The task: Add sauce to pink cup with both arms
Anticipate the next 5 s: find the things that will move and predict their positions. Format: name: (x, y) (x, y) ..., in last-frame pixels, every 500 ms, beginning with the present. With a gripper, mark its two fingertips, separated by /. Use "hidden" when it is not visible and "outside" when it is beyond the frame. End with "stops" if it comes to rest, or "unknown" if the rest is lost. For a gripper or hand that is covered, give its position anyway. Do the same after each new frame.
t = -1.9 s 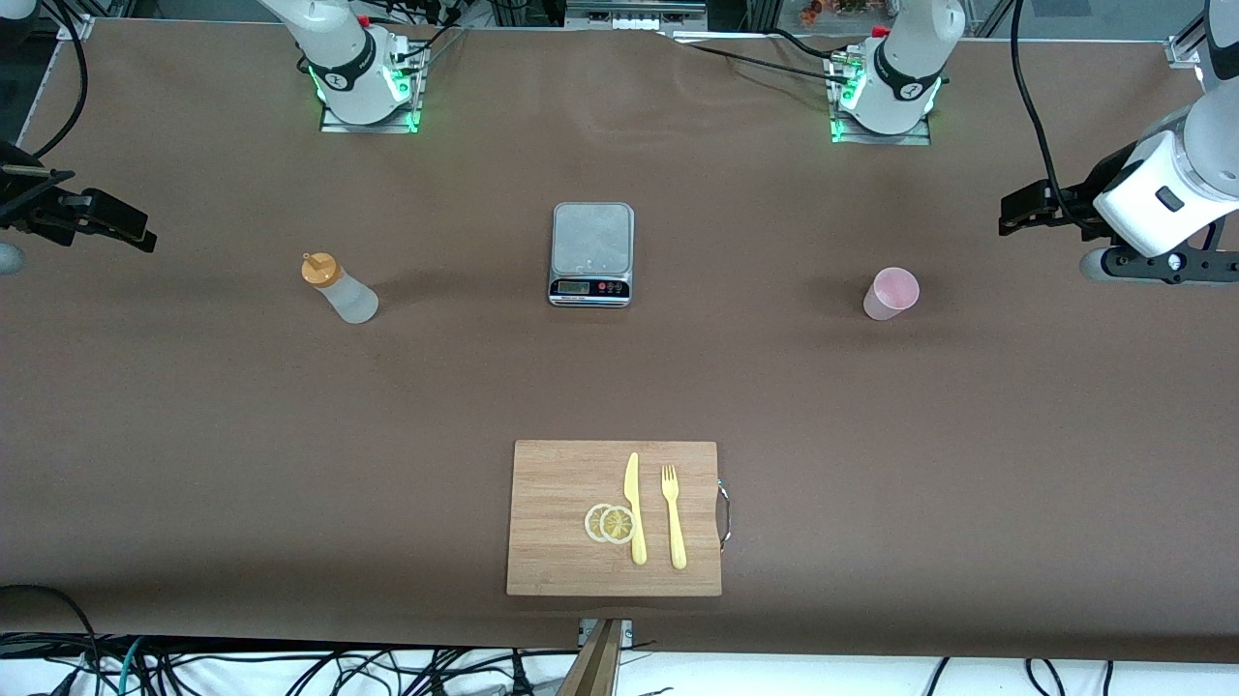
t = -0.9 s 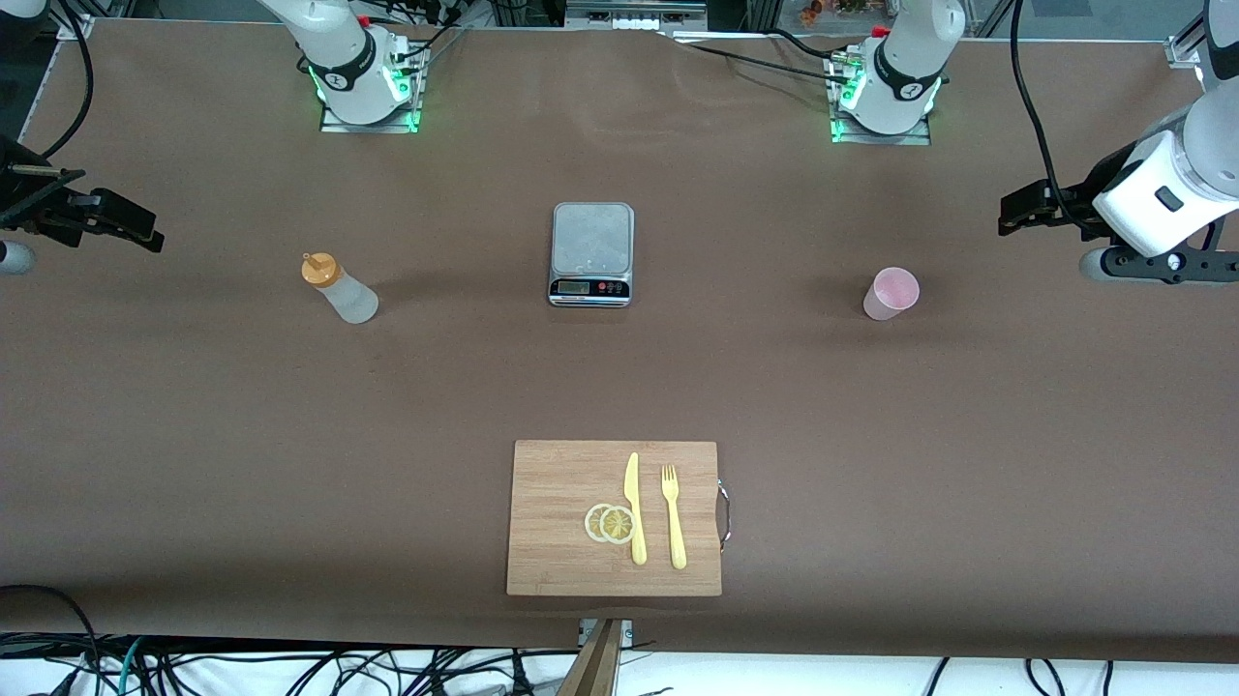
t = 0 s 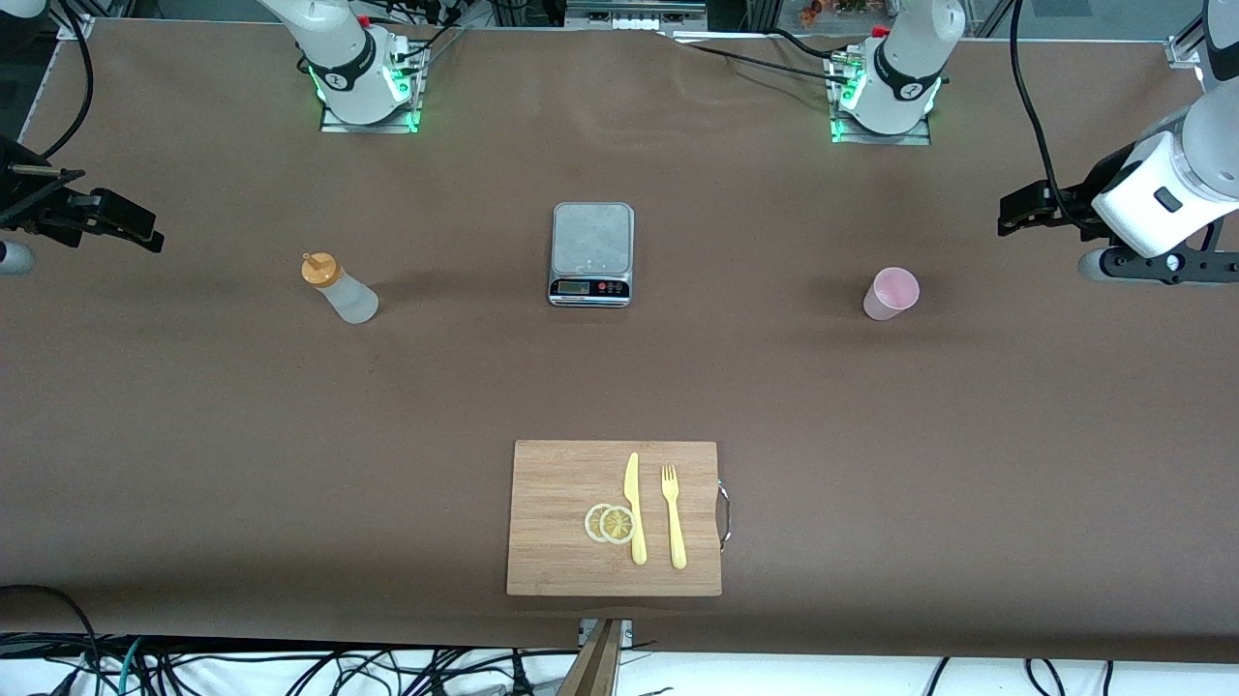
robot's left gripper: (1003, 227)/(1079, 231) (1003, 228)/(1079, 232) (1003, 228)/(1079, 232) (1002, 228)/(1078, 232) (1002, 228)/(1078, 232) (998, 236)/(1072, 241) (984, 277)/(1053, 279) (948, 301)/(1008, 308) (927, 301)/(982, 311) (912, 295)/(961, 306) (903, 286)/(951, 297)

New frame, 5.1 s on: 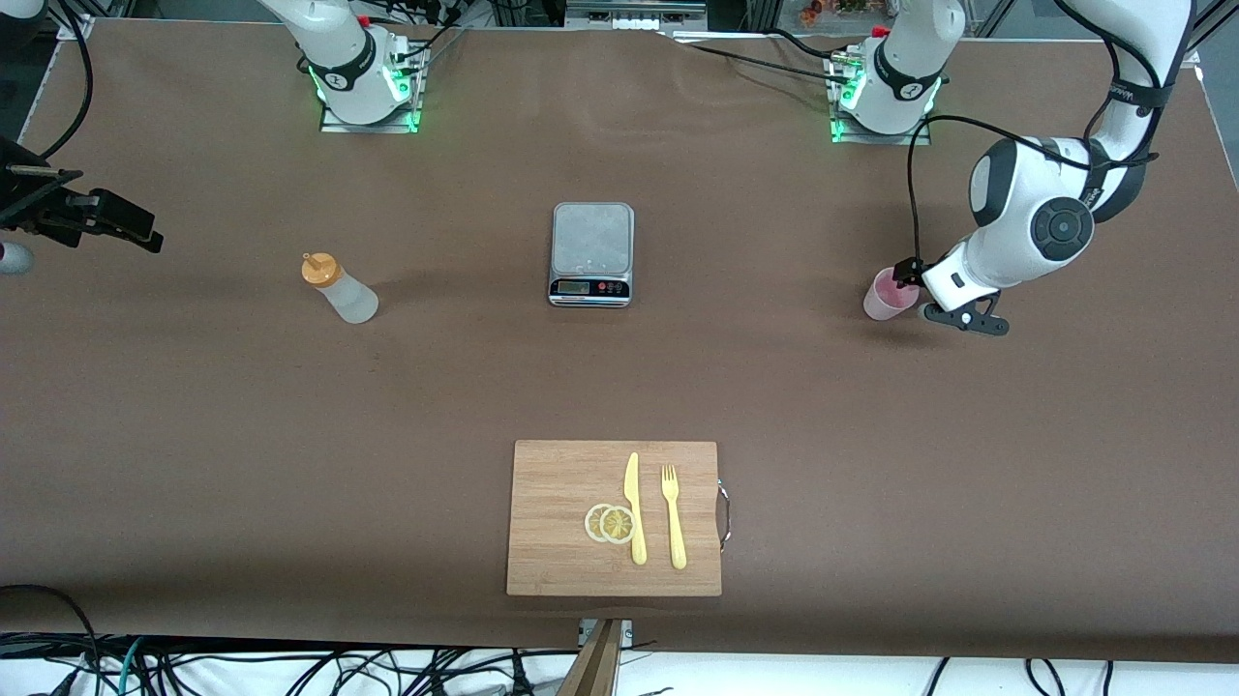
pink cup: (891, 294) (891, 294) (889, 290) (859, 296) (818, 296) (694, 254) hidden (589, 230) stops
robot's left gripper: (901, 283)/(949, 294) (896, 280)/(941, 290) (901, 286)/(921, 288) (905, 291)/(907, 292) (839, 299)/(841, 299) (699, 246)/(701, 246) (623, 224)/(625, 224) (610, 226)/(612, 226) (596, 229)/(615, 231) (596, 230)/(654, 233) (743, 255)/(809, 250)
robot's right gripper: (84, 244)/(157, 249) (83, 244)/(157, 249) (83, 244)/(157, 249) (83, 244)/(157, 249) (83, 244)/(157, 249) (83, 244)/(157, 249) (83, 244)/(157, 249) (83, 244)/(157, 249) (84, 244)/(157, 249) (84, 244)/(157, 249) (114, 267)/(184, 260)

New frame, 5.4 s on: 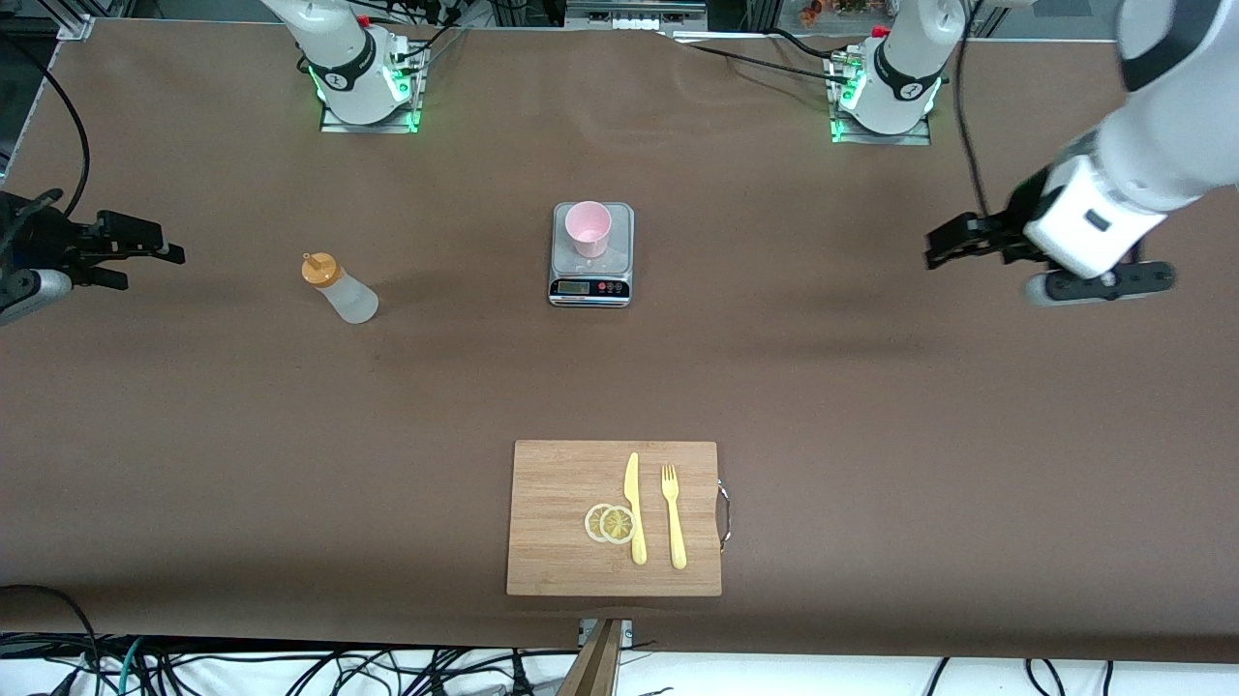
sauce bottle with orange cap: (341, 290) (341, 290) (341, 290) (341, 290) (343, 293) (347, 296) (353, 299) (356, 301) (353, 302) (401, 283) hidden
robot's left gripper: (926, 261)/(995, 255) (1039, 245)/(1109, 248) (1032, 233)/(1106, 239) stops
robot's right gripper: (131, 284)/(183, 261) (189, 314)/(209, 263) (271, 325)/(266, 271) (324, 322)/(313, 273) (340, 322)/(328, 274) (367, 327)/(352, 280) (383, 321)/(366, 276) (388, 308)/(379, 285) (388, 307)/(382, 293) (405, 289)/(398, 274) (447, 269)/(442, 253)

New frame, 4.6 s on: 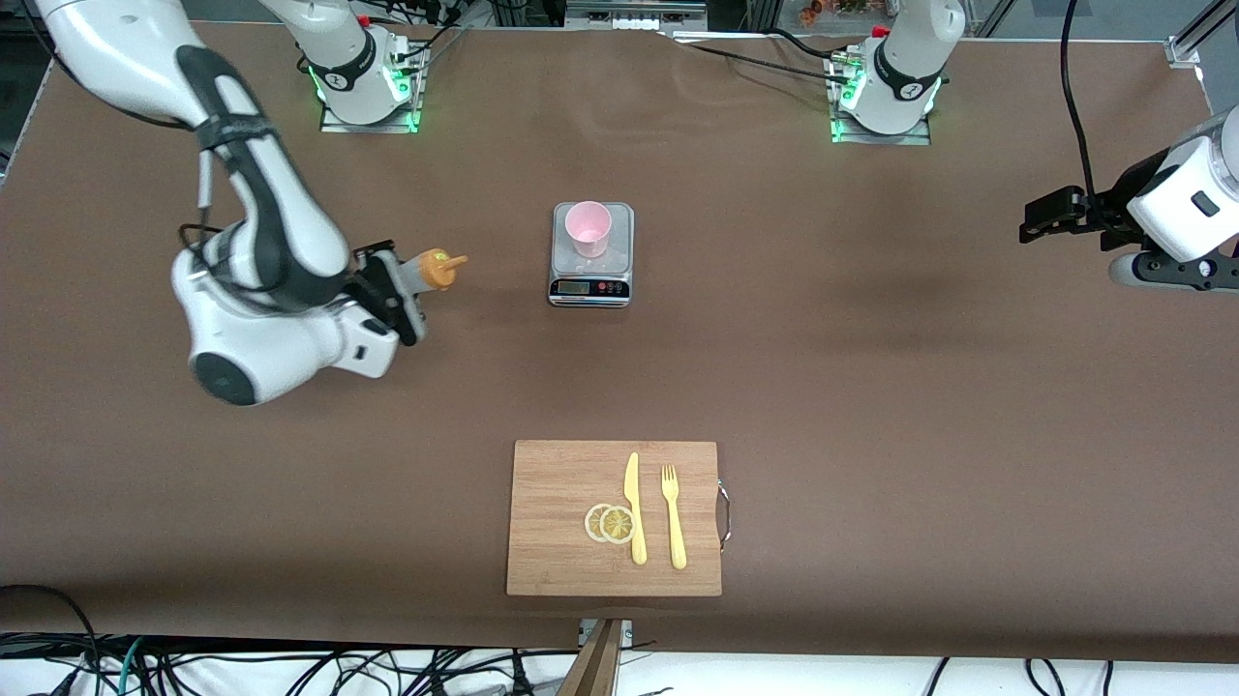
sauce bottle with orange cap: (412, 278) hidden hidden (507, 232) (506, 231) (504, 231) (499, 241) (459, 274) (391, 301) (357, 299) (325, 298)
robot's right gripper: (418, 284)/(411, 269) (455, 266)/(451, 249) (486, 248)/(484, 232) (493, 242)/(492, 226) (493, 238)/(492, 223) (496, 235)/(495, 220) (481, 254)/(479, 238) (455, 288)/(451, 273) (400, 310)/(393, 294) (365, 299)/(358, 286) (357, 296)/(351, 283)

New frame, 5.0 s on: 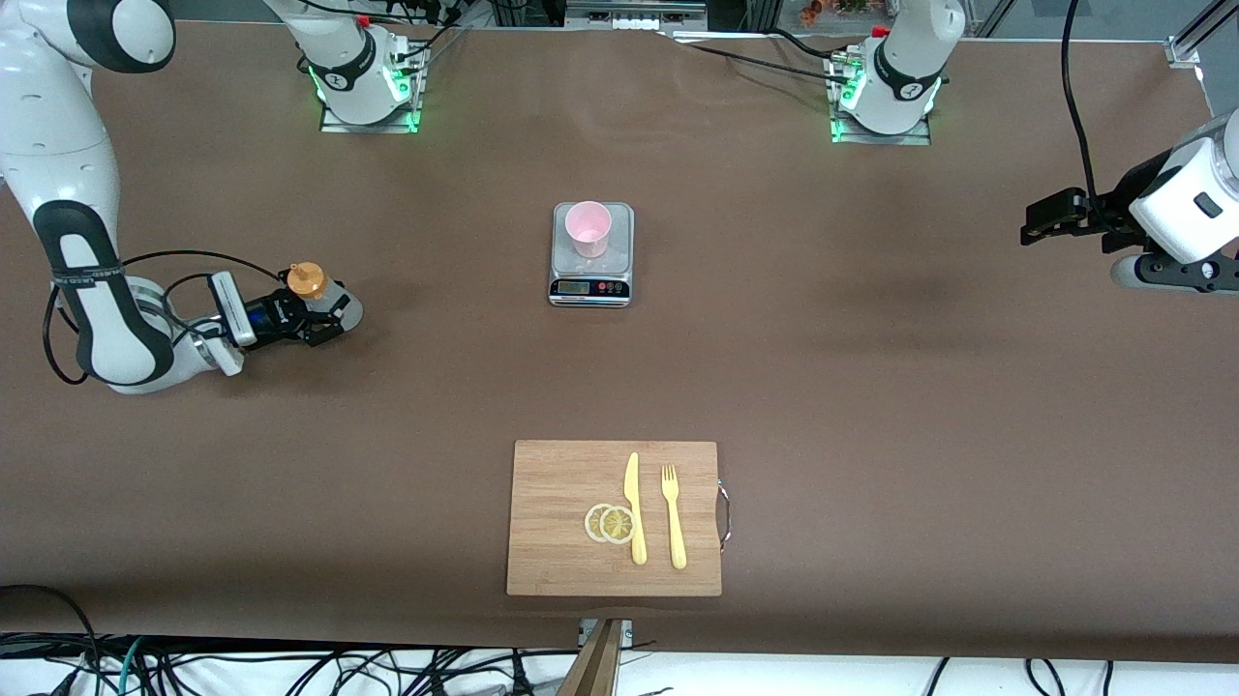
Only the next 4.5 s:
robot's right gripper: (357, 295)/(352, 283) (361, 303)/(348, 273) (322, 308)/(300, 266) (258, 314)/(233, 268) (195, 322)/(183, 262) (145, 281)/(172, 218) (123, 256)/(190, 222) (110, 240)/(187, 239) (86, 249)/(162, 253) (70, 259)/(141, 270)

